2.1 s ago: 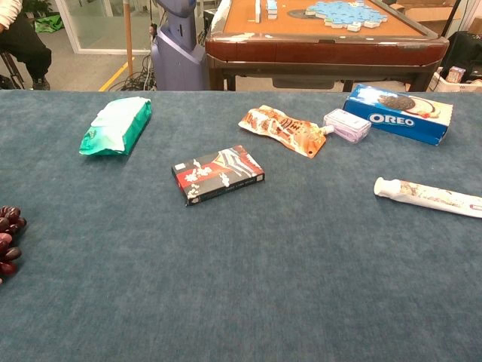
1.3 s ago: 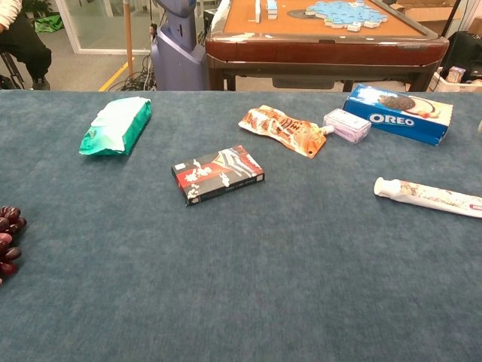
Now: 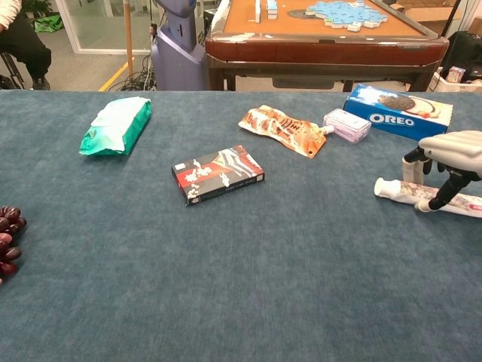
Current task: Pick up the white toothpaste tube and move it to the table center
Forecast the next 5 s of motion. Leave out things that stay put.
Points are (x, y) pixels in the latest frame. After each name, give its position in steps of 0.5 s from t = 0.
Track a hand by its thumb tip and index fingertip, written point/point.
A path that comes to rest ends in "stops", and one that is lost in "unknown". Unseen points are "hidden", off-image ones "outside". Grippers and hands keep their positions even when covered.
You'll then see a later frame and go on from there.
white toothpaste tube: (435, 198) (394, 194) (361, 198) (361, 198) (365, 199) (343, 186) (298, 173) (273, 169) (254, 167) (243, 166) (249, 166)
left robot hand: outside outside outside outside outside outside (0, 189)/(71, 124) (41, 220)/(137, 162) (82, 237)/(175, 191) (99, 238)/(185, 202) (96, 233)/(182, 195)
right robot hand: (416, 207)/(408, 183) (378, 195)/(371, 176) (355, 216)/(337, 184) (349, 213)/(336, 186) (349, 202)/(340, 183) (326, 191)/(314, 172) (282, 184)/(264, 166) (257, 181)/(239, 166) (239, 182)/(220, 168) (225, 184)/(206, 169) (229, 183)/(210, 166)

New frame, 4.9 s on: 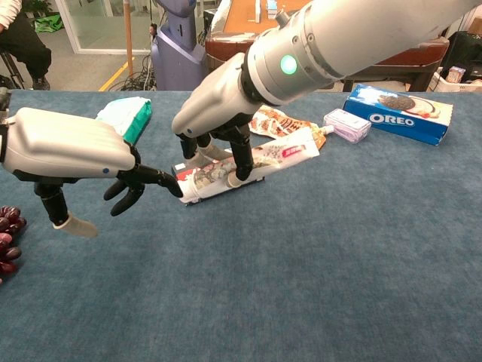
white toothpaste tube: (249, 165) (250, 167) (249, 162) (246, 156) (241, 151) (236, 145) (235, 142) (230, 140) (236, 135) (269, 136) (298, 178)
left robot hand: (96, 232)/(182, 196) (94, 234)/(185, 193) (96, 236)/(185, 194) (96, 238)/(186, 196) (96, 240)/(187, 198) (98, 241)/(186, 200) (95, 244)/(179, 209) (97, 242)/(176, 211) (93, 235)/(172, 202) (77, 219)/(162, 177) (56, 202)/(137, 157)
right robot hand: (228, 183)/(209, 165) (230, 185)/(212, 169) (228, 183)/(212, 168) (226, 178)/(210, 164) (221, 172)/(207, 160) (217, 166)/(204, 155) (213, 161)/(200, 149) (205, 160)/(193, 147) (210, 153)/(198, 139) (243, 150)/(231, 135) (288, 184)/(264, 161)

